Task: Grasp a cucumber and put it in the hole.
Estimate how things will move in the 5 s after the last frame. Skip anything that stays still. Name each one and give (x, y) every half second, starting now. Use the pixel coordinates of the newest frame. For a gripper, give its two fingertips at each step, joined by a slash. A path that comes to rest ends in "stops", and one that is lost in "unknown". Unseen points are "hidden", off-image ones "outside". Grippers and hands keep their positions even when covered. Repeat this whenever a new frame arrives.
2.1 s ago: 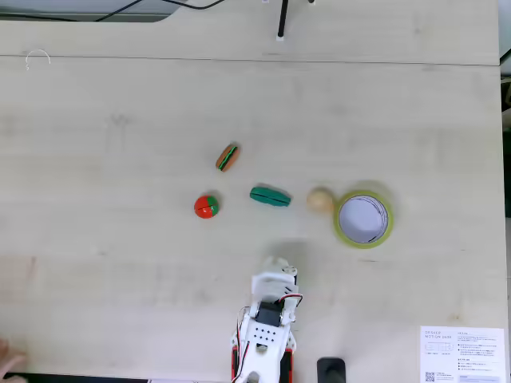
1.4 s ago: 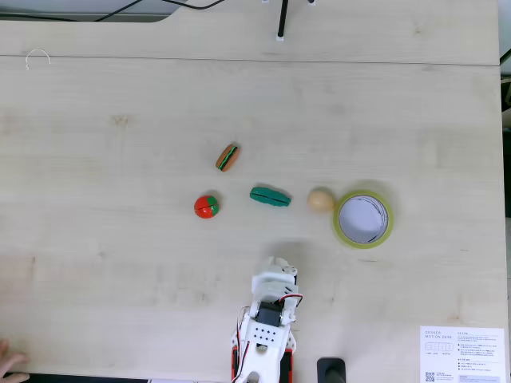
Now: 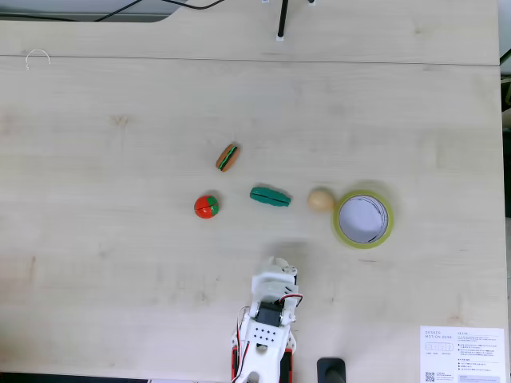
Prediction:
gripper: (279, 262)/(279, 262) (279, 262)/(279, 262) (279, 262)/(279, 262) (279, 262)/(279, 262) (285, 239)/(285, 239) (291, 223)/(291, 223) (291, 217)/(291, 217) (279, 206)/(279, 206) (272, 213)/(275, 203) (260, 226)/(266, 200) (260, 220)/(266, 194)

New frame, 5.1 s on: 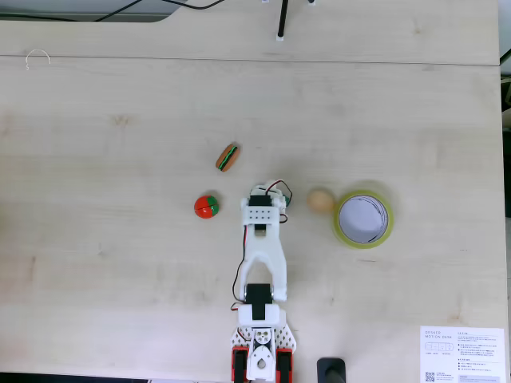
green toy cucumber: (270, 196) (270, 196) hidden hidden hidden hidden (363, 173) (365, 193) (367, 213) (366, 218) (365, 219)
gripper: (262, 221)/(268, 196) (267, 215)/(273, 195) (267, 213)/(269, 208) (267, 211)/(268, 209) (276, 187)/(277, 186) (316, 161)/(318, 161) (369, 182)/(371, 182) (377, 220)/(379, 221) (369, 225)/(371, 226) (360, 219)/(383, 229) (357, 216)/(380, 226)

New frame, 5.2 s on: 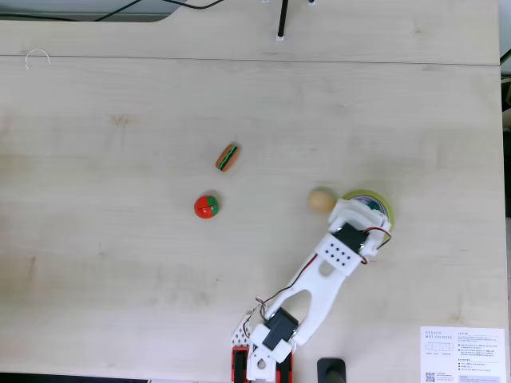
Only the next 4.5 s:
gripper: (357, 214)/(379, 224) (336, 219)/(355, 225) (316, 240)/(332, 245) (301, 254)/(313, 257) (292, 260)/(300, 262) (290, 260)/(293, 261) (287, 266)/(287, 266) (285, 271)/(285, 271) stops

